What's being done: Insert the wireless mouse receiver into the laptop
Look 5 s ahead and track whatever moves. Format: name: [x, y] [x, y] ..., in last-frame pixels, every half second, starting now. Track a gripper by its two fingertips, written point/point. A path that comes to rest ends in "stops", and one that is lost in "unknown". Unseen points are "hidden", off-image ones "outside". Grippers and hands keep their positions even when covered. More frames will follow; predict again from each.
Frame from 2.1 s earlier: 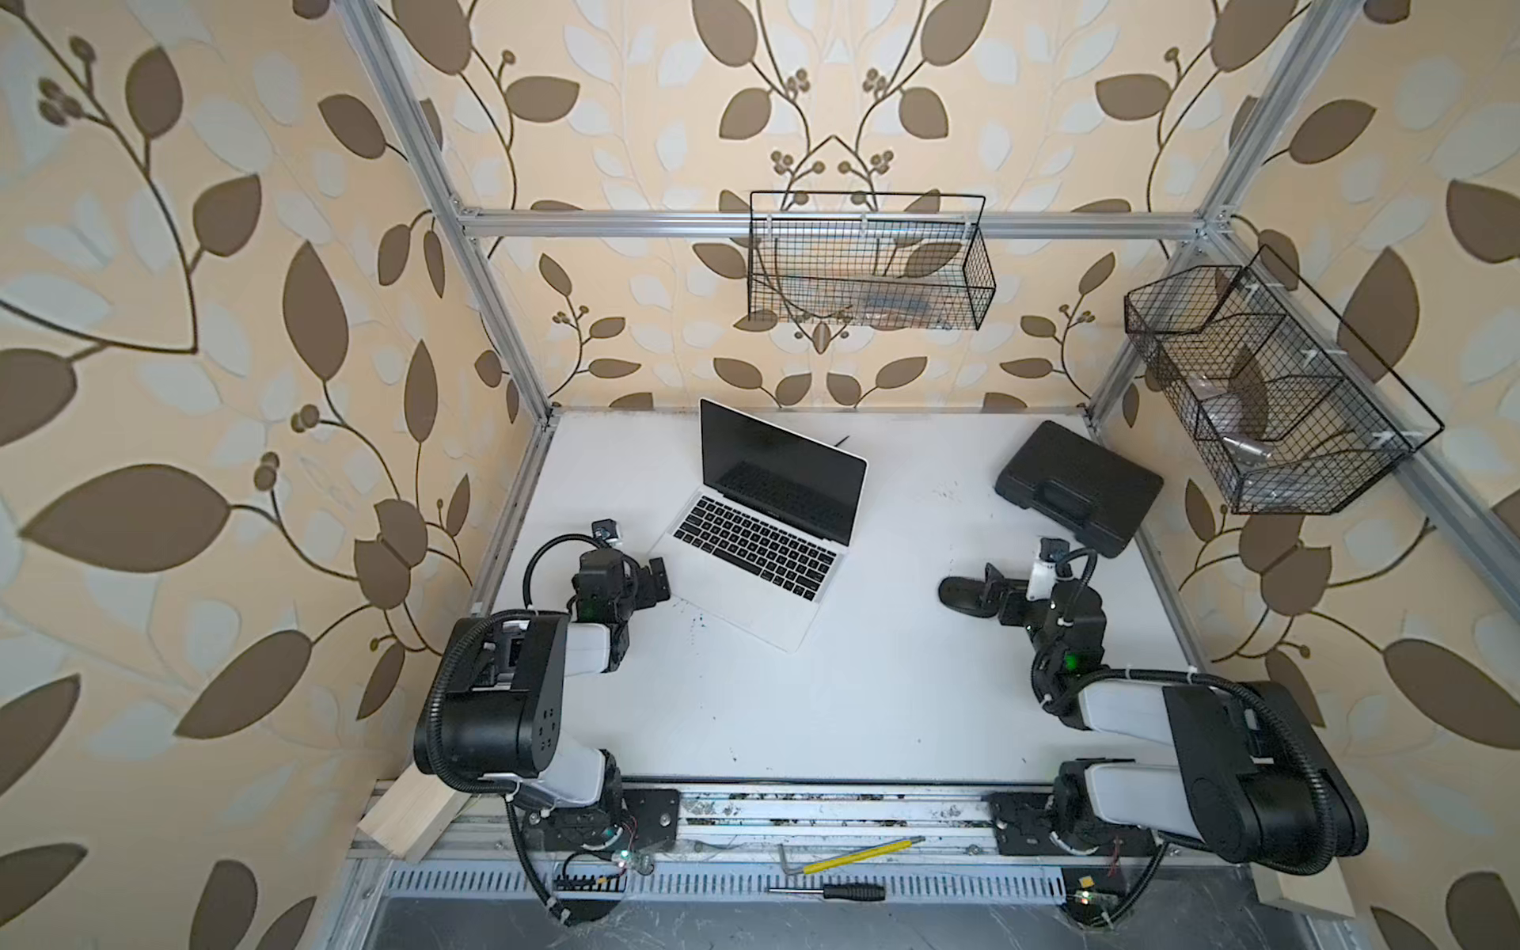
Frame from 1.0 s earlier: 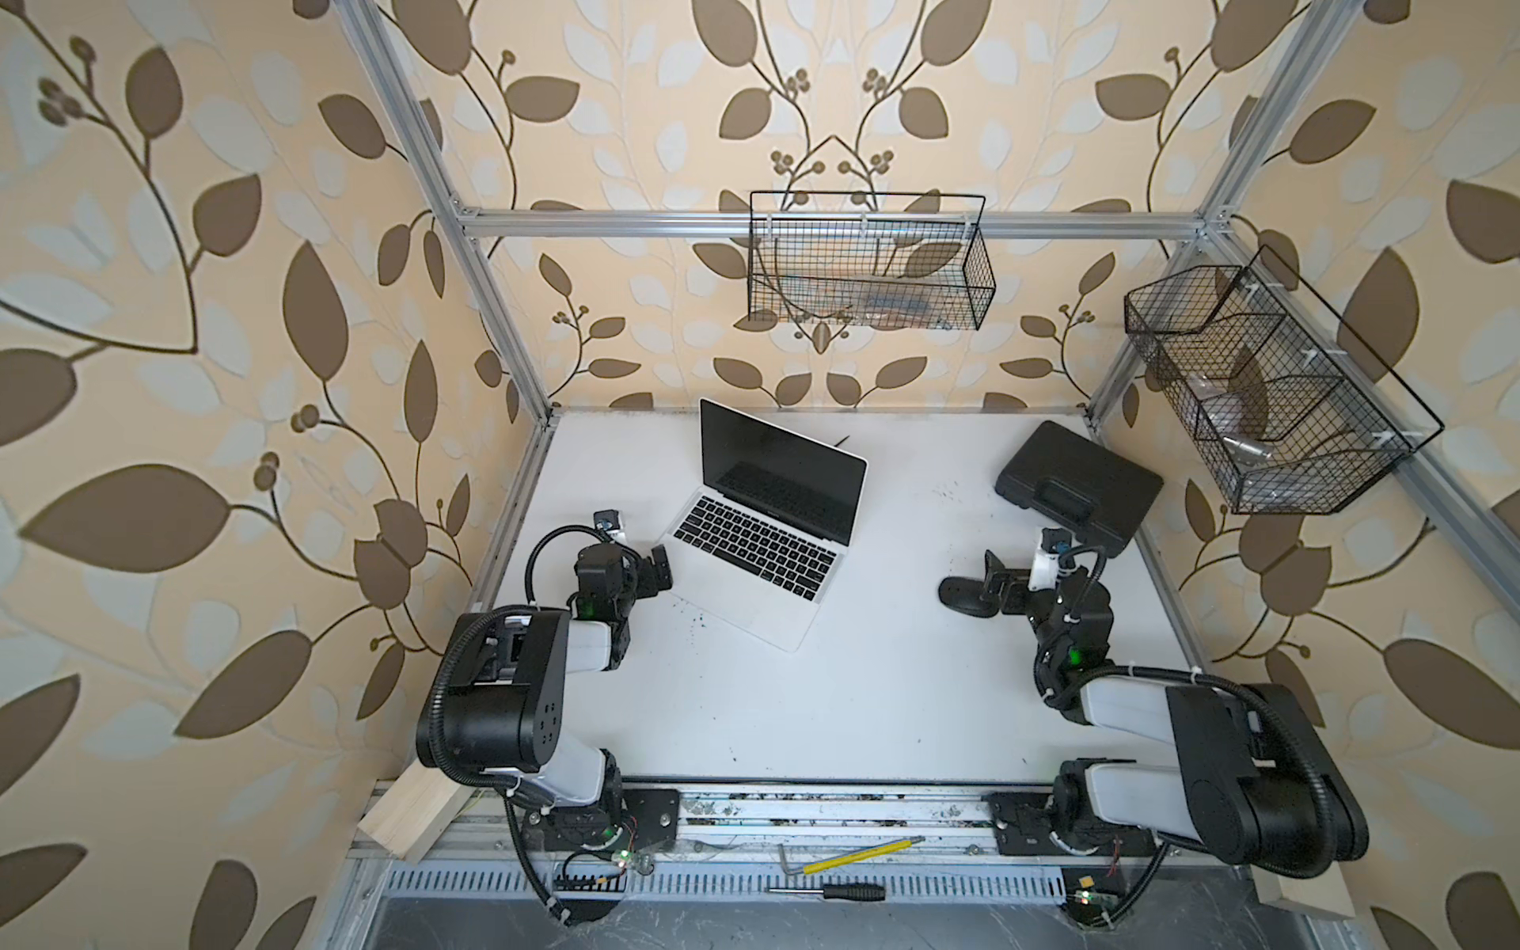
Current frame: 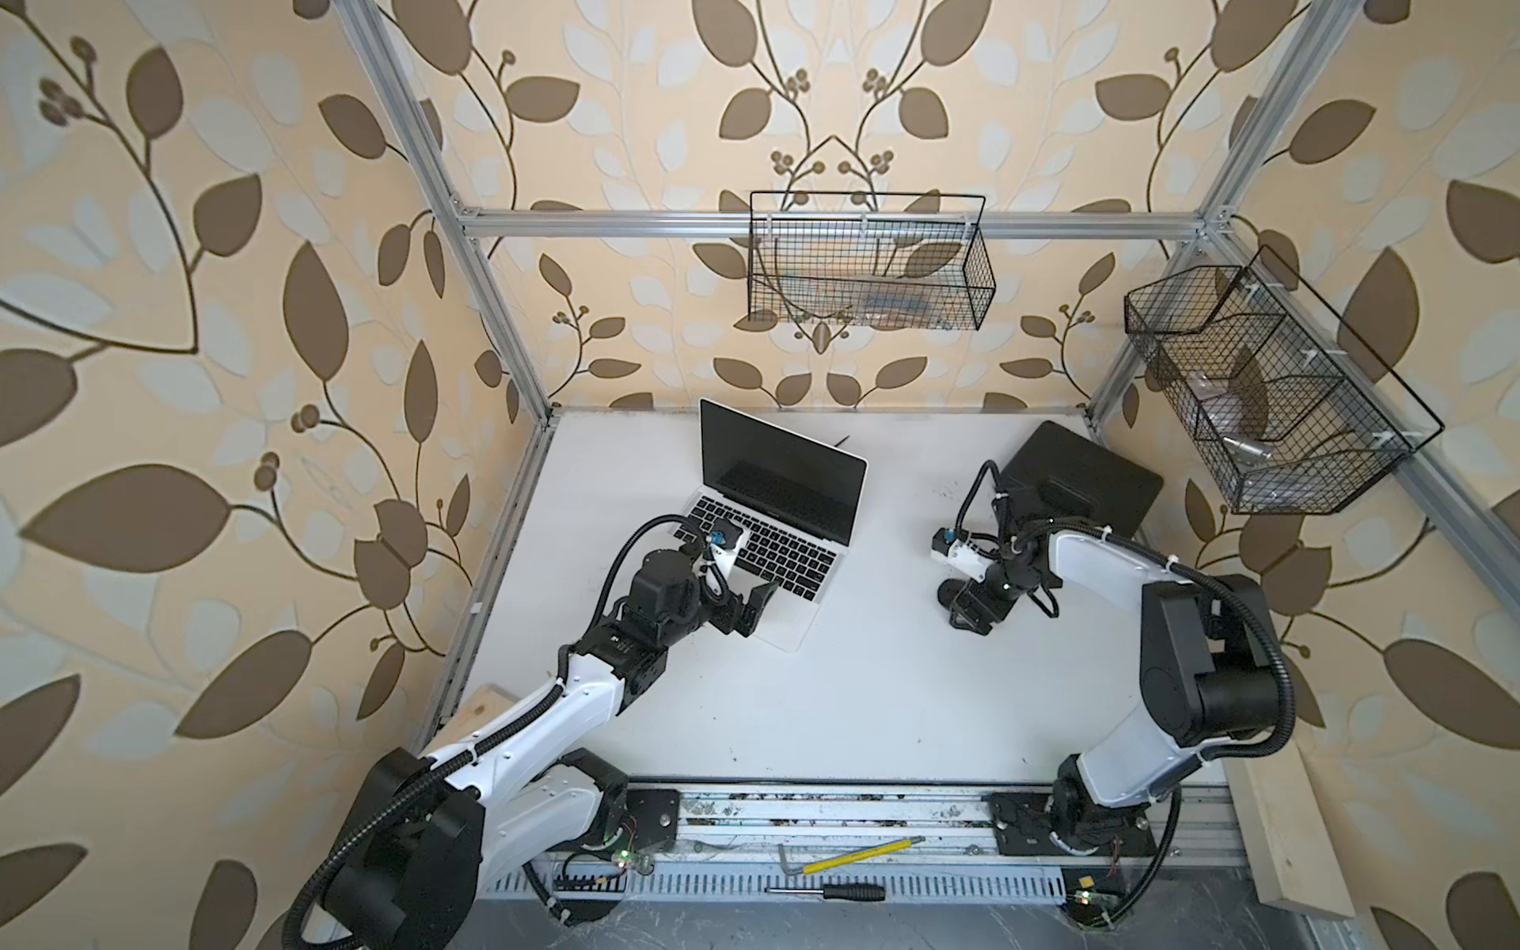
black wireless mouse: [969, 596] [936, 607] [881, 648] [879, 651] [834, 653] [824, 603] [830, 615] stops
black mouse battery cover: hidden hidden hidden hidden hidden [843, 599] [849, 613] [863, 618] [910, 640] [955, 651] [955, 651]
robot's left gripper: [726, 551]/[774, 584] [791, 559]/[826, 615] [845, 615]/[835, 670] [867, 641]/[862, 660] [851, 649]/[850, 666] [825, 621]/[832, 624] [831, 633]/[837, 634] [833, 633]/[839, 634] [836, 636]/[842, 636] [827, 649]/[835, 649] [827, 649]/[835, 649]
robot's right gripper: [953, 624]/[980, 587] [938, 622]/[946, 603] [887, 674]/[886, 649] [875, 680]/[870, 654] [866, 669]/[865, 619] [858, 633]/[882, 593] [850, 623]/[873, 601] [841, 623]/[853, 609] [875, 614]/[895, 601] [856, 627]/[868, 620] [845, 620]/[855, 614]

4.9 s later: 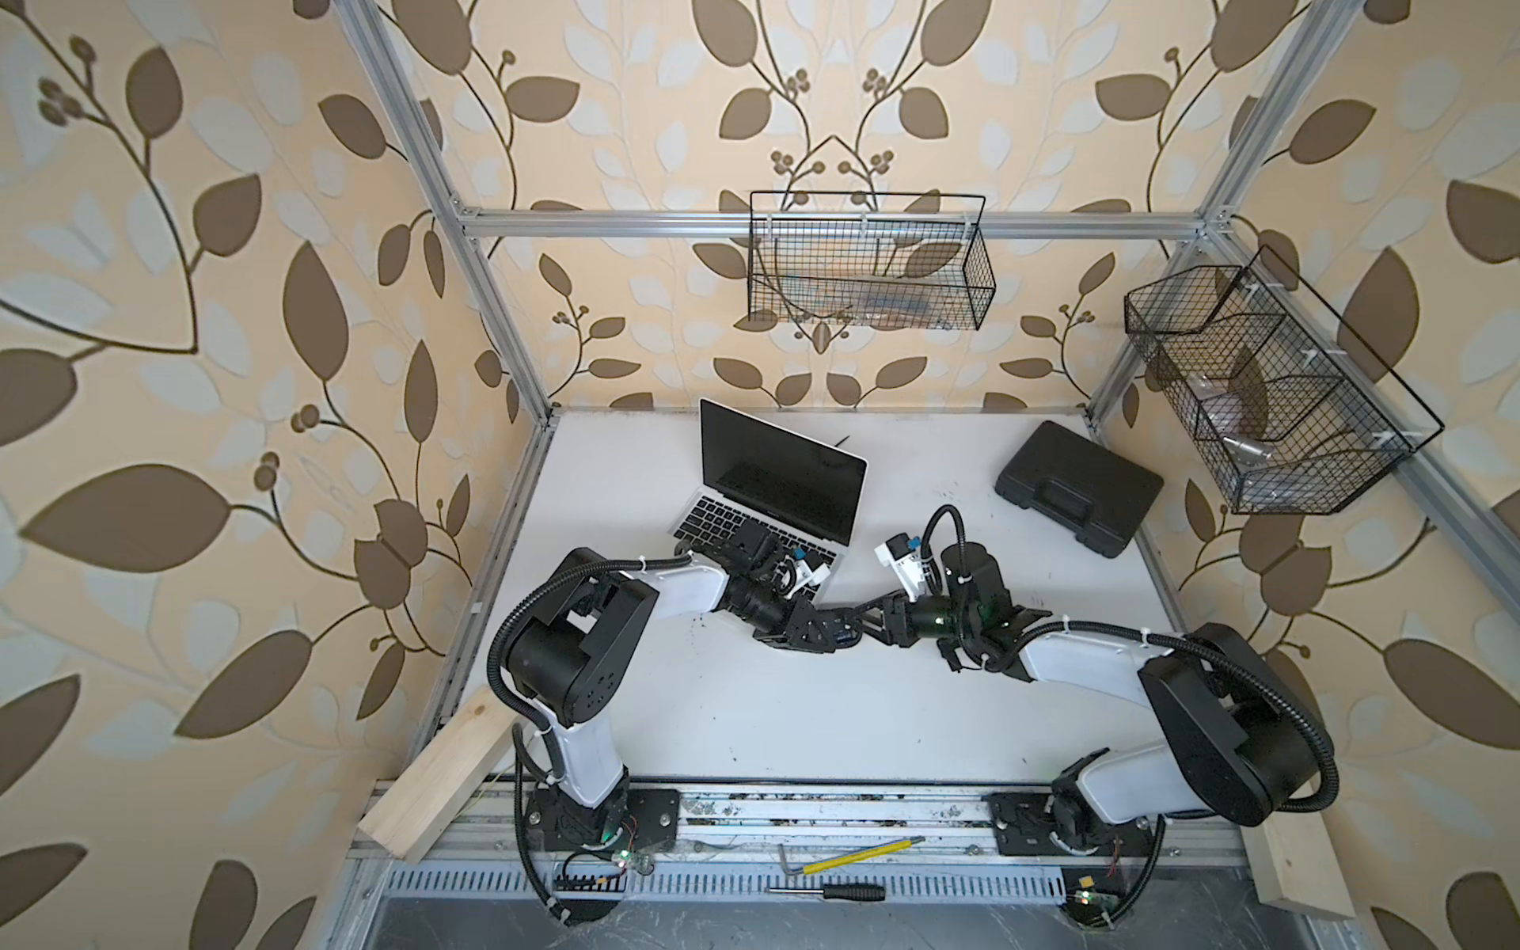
black wireless mouse: [829, 627] [825, 630] [817, 640] [817, 633] [813, 653] stops
small USB receiver: [848, 627] [846, 627] [841, 639] [853, 684] [855, 693] [855, 693] hidden hidden [864, 594] [850, 583] [846, 578]
robot's left gripper: [827, 649]/[835, 649] [827, 650]/[835, 649] [817, 666]/[826, 663] [817, 653]/[826, 651] [792, 678]/[819, 673] [720, 626]/[761, 621] [705, 629]/[747, 621] [699, 628]/[741, 619] [653, 552]/[689, 536] [654, 537]/[687, 522] [660, 523]/[688, 510]
robot's right gripper: [846, 618]/[856, 613] [843, 622]/[853, 617] [836, 632]/[843, 631] [840, 622]/[845, 617] [845, 640]/[872, 617] [863, 711]/[881, 684] [855, 706]/[867, 688] [857, 697]/[862, 691] [873, 609]/[876, 605] [853, 584]/[856, 580] [849, 579]/[852, 575]

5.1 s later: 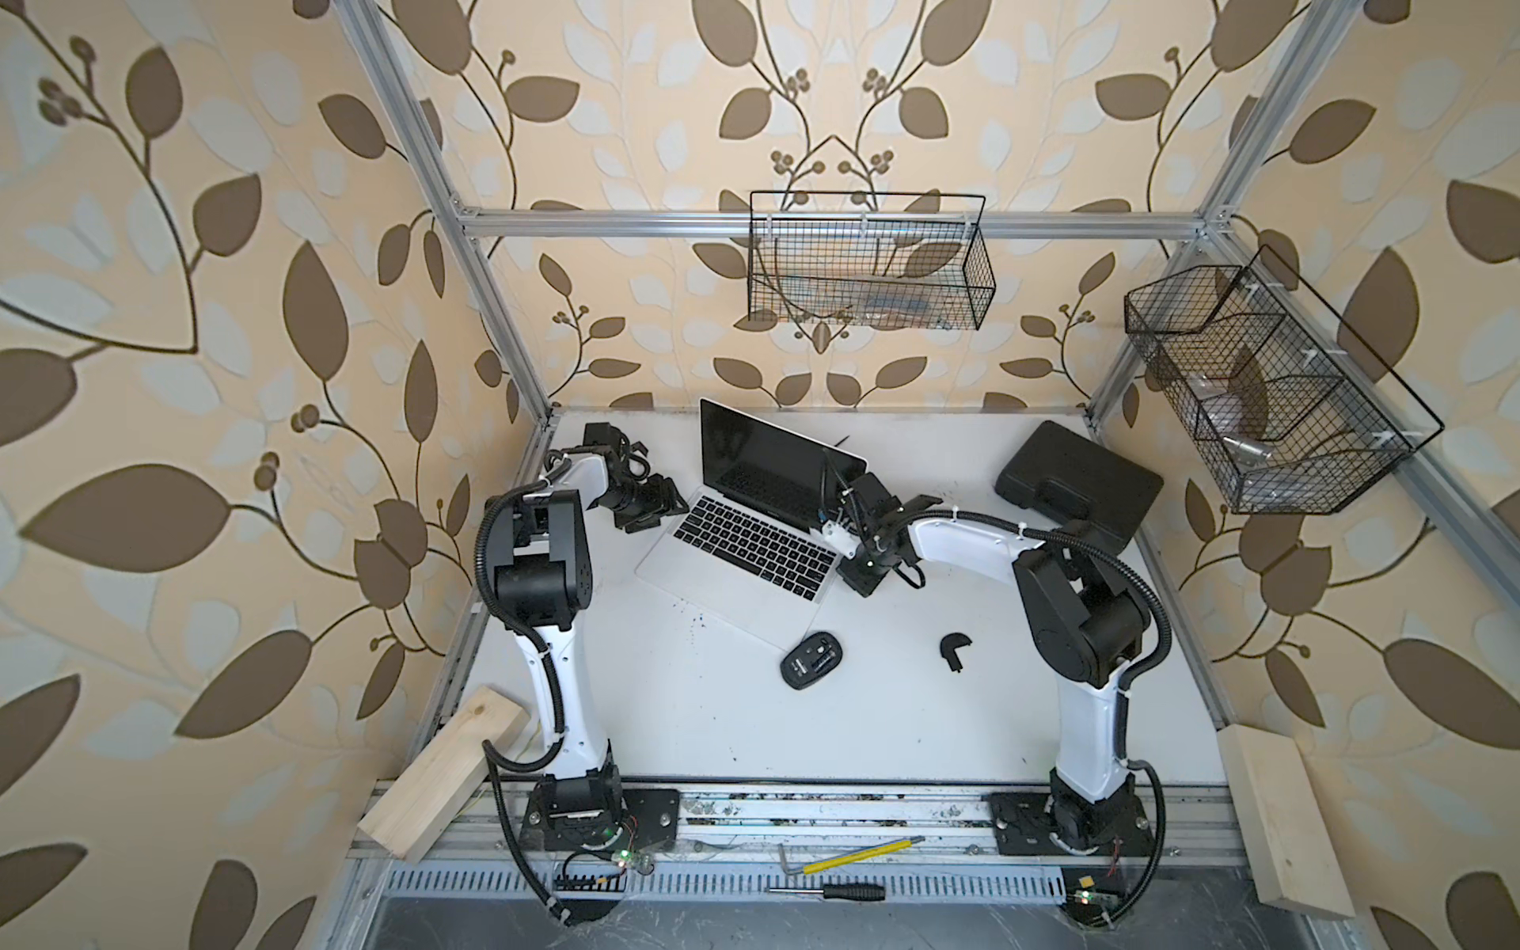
robot's left gripper: [662, 522]/[689, 510] [673, 522]/[697, 510] [676, 522]/[699, 510] [678, 520]/[700, 509] [678, 519]/[701, 509] [677, 519]/[701, 507] [677, 519]/[701, 507] [678, 507]/[712, 497] [705, 574]/[741, 569] [707, 579]/[743, 575] [762, 583]/[795, 615]
robot's right gripper: [850, 578]/[852, 575] [846, 577]/[849, 574] [841, 580]/[844, 577] [839, 578]/[841, 575] [834, 582]/[845, 568] [847, 576]/[858, 568] [842, 575]/[849, 571] [883, 587]/[905, 568] [942, 644]/[954, 619] [948, 647]/[951, 638] [928, 639]/[929, 637]

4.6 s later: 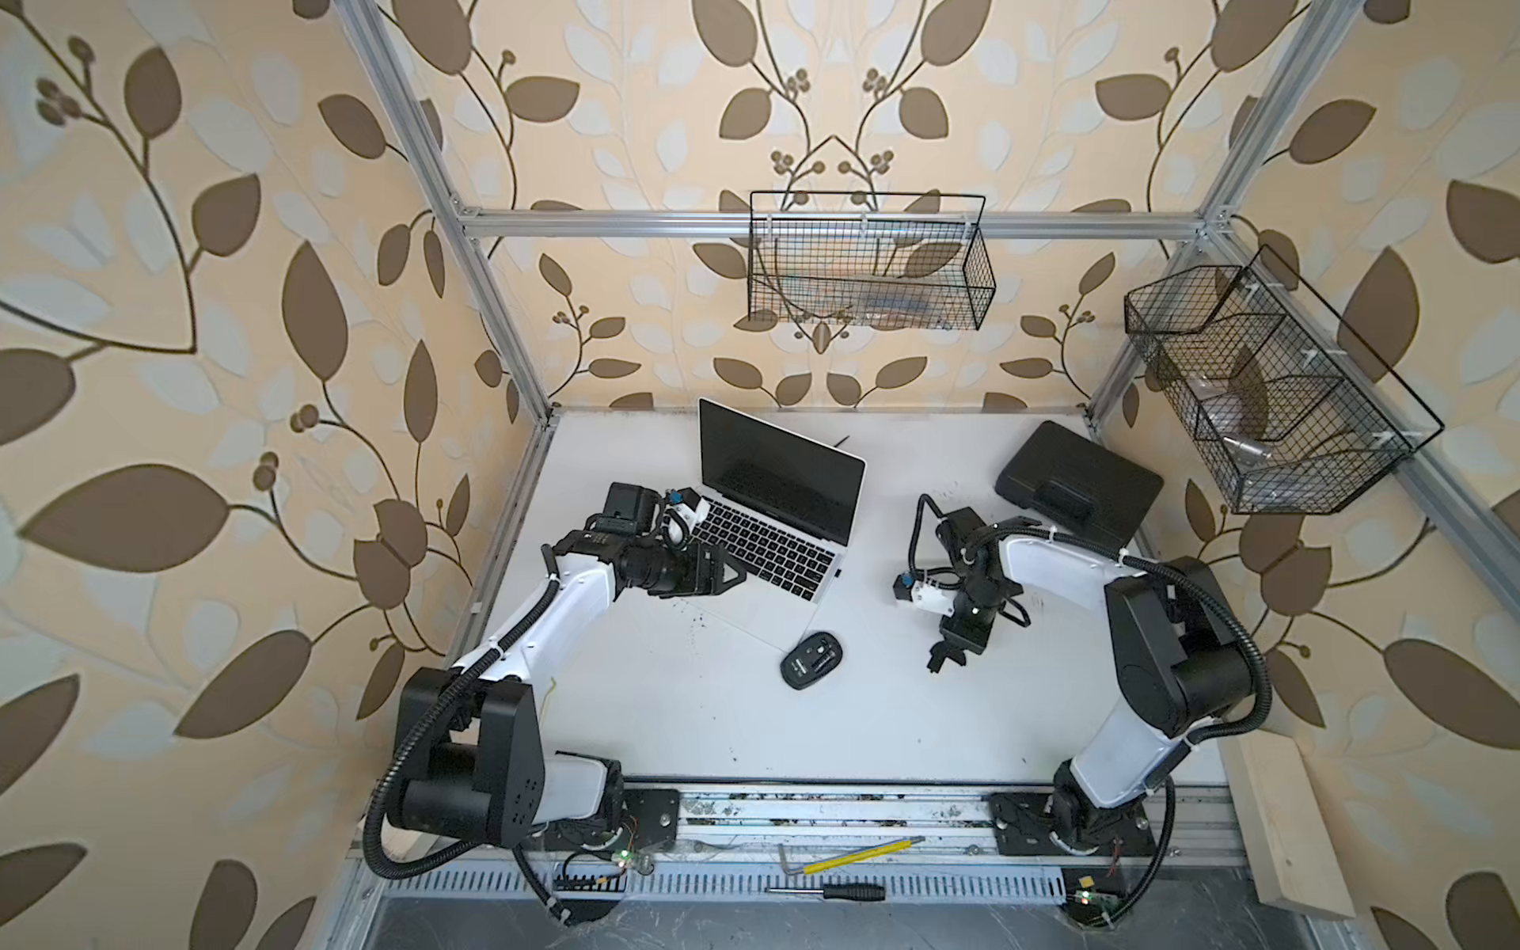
black mouse battery cover: [945, 653] [926, 639] [907, 626] [895, 617] [895, 617] [885, 620] [879, 622] [879, 622] [875, 622] [868, 622] [821, 603]
robot's left gripper: [707, 578]/[743, 575] [788, 601]/[815, 650] [840, 595]/[850, 646] [855, 587]/[858, 609] [856, 584]/[859, 606] [856, 582]/[858, 609] [834, 601]/[834, 602] [838, 589]/[841, 618] [839, 572]/[844, 611] [851, 611]/[850, 615] [829, 566]/[830, 567]
robot's right gripper: [951, 651]/[953, 647] [917, 626]/[918, 624] [884, 617]/[886, 618] [881, 612]/[883, 613] [882, 609]/[884, 609] [879, 612]/[880, 614] [878, 619]/[880, 620] [879, 618]/[880, 619] [877, 619]/[878, 620] [877, 618]/[878, 619] [914, 588]/[925, 589]

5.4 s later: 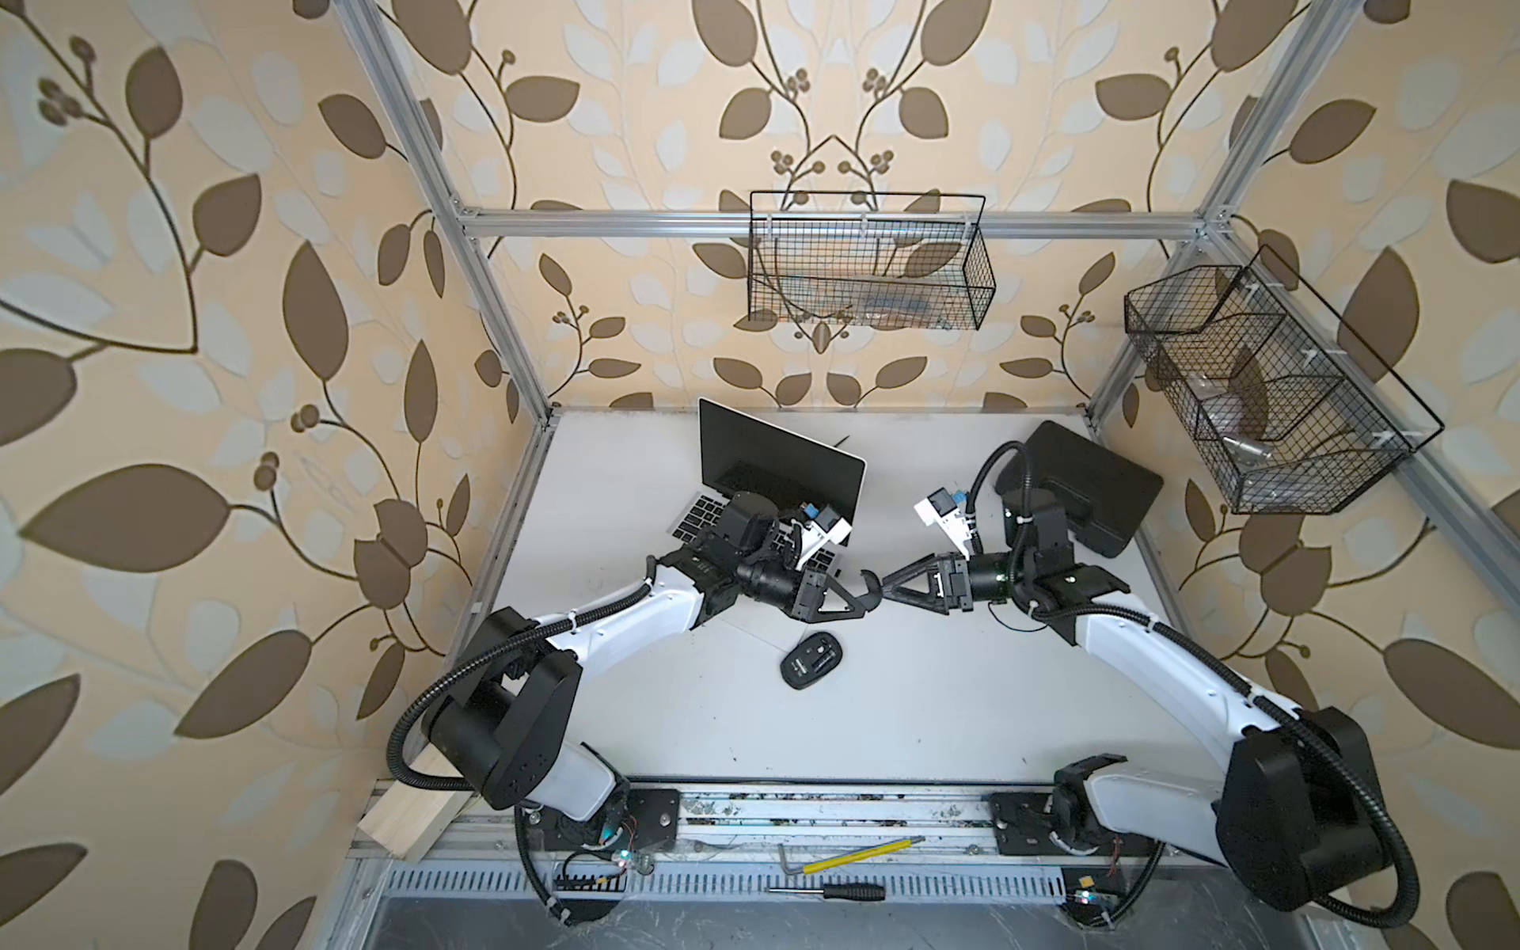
black mouse battery cover: [864, 591] [869, 587] [876, 582] [857, 617] [859, 619] [854, 639] [849, 661] stops
robot's left gripper: [862, 610]/[863, 610] [865, 605]/[866, 605] [796, 642]/[834, 692] [784, 627]/[824, 678] [789, 645]/[823, 685] [812, 658]/[830, 686] [817, 663]/[834, 693] stops
robot's right gripper: [883, 591]/[884, 584] [872, 597]/[870, 596] [877, 593]/[877, 593] [858, 626]/[859, 626] [862, 625]/[863, 625] [859, 644]/[859, 644] [854, 665]/[855, 666] [847, 664]/[856, 666] [852, 651]/[872, 651] [844, 662]/[859, 662] [849, 670]/[857, 671]

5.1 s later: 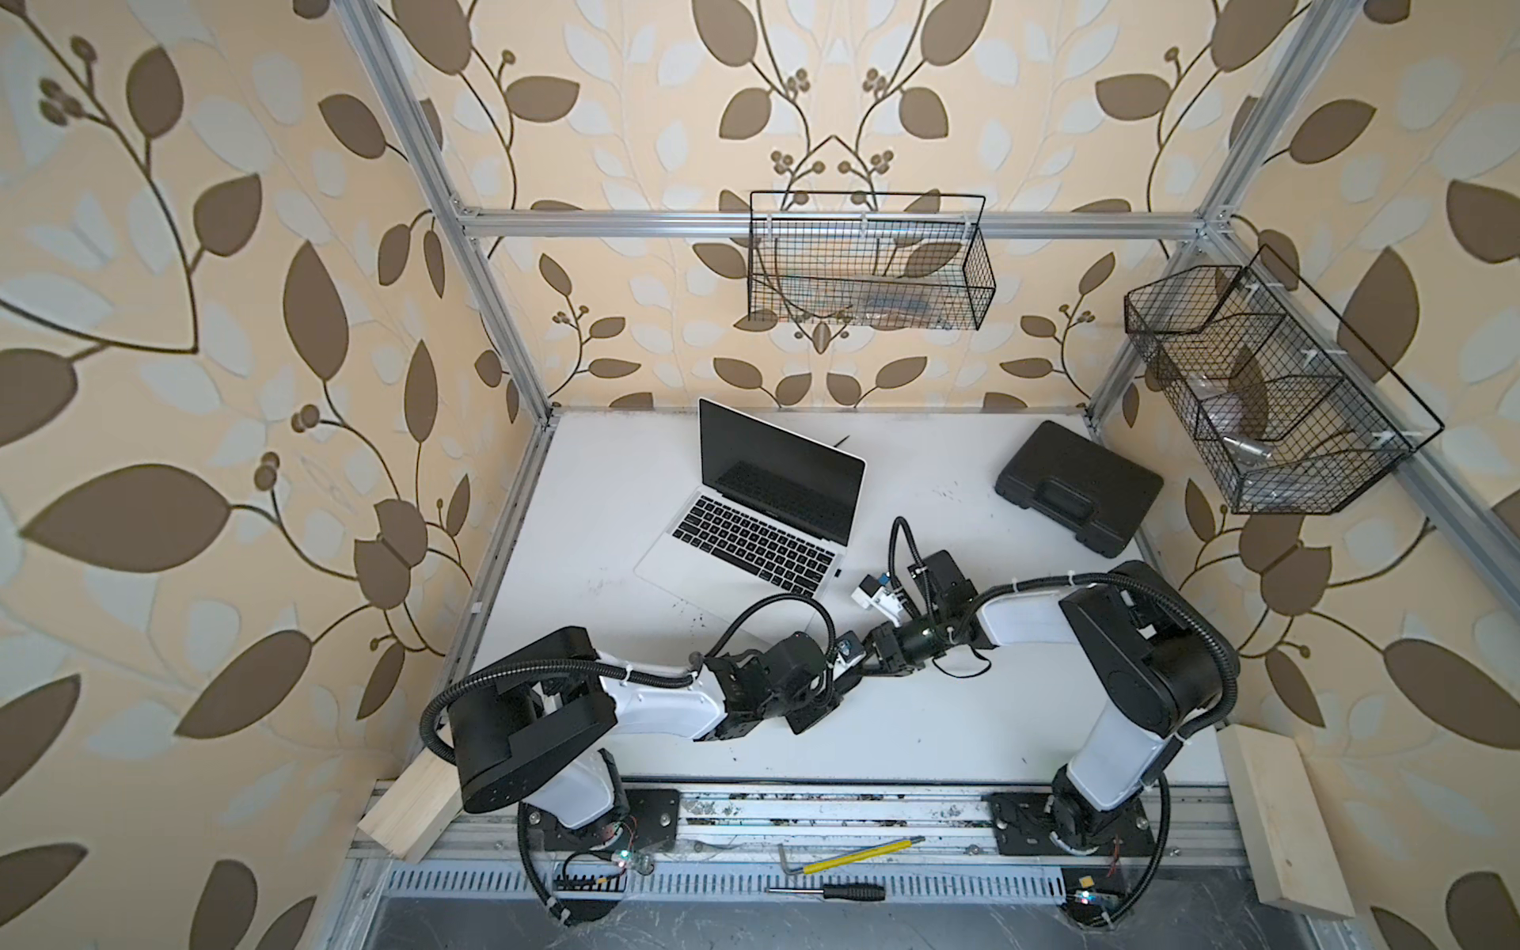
black wireless mouse: [836, 679] [836, 679] [836, 679] [832, 676] [835, 662] [877, 609] [891, 582] [890, 583] [869, 656] stops
black mouse battery cover: [850, 670] [850, 670] [850, 669] [846, 666] [849, 651] [888, 595] hidden hidden hidden hidden hidden
robot's left gripper: [819, 667]/[836, 697] [819, 668]/[837, 698] [817, 668]/[834, 698] [815, 667]/[833, 697] [813, 661]/[835, 687] [877, 608]/[892, 619] [896, 590]/[903, 601] [743, 557]/[780, 558] [648, 572]/[709, 570] [579, 597]/[642, 586] [613, 558]/[668, 553]
robot's right gripper: [845, 672]/[853, 673] [864, 649]/[874, 648] [858, 667]/[860, 667] [856, 665]/[857, 666] [853, 653]/[869, 652] [892, 582]/[899, 566] [881, 577]/[880, 569] [857, 562]/[875, 548] [851, 671]/[865, 630] [987, 558]/[1052, 551] [979, 575]/[1038, 573]

